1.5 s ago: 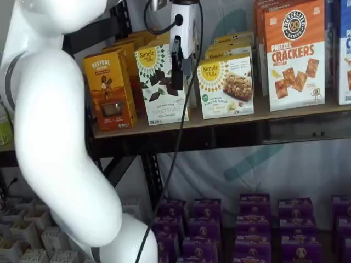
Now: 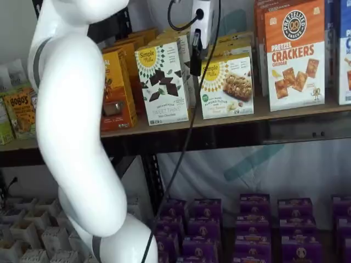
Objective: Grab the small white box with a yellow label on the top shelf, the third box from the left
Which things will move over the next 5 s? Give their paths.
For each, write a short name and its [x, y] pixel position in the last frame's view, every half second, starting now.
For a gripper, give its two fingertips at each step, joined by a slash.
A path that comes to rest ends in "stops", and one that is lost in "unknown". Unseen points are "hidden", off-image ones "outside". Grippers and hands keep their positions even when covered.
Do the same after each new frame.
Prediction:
gripper: [195, 74]/[202, 56] [199, 74]/[205, 58] [203, 76]/[208, 62] [205, 79]/[211, 65] [206, 81]/[211, 67] [206, 81]/[211, 68] [207, 80]/[212, 68] [208, 82]/[213, 70] [208, 82]/[213, 71] stops

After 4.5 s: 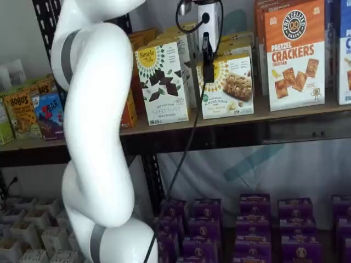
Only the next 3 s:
white and yellow almond flour bar box: [226, 87] [226, 87] [226, 87] [225, 87] [225, 87] [222, 89] [214, 90]
gripper: [209, 80]/[213, 72] [209, 79]/[213, 72] [210, 79]/[213, 74] [210, 79]/[212, 74] [210, 79]/[212, 75] [207, 79]/[209, 76] [197, 80]/[199, 77]

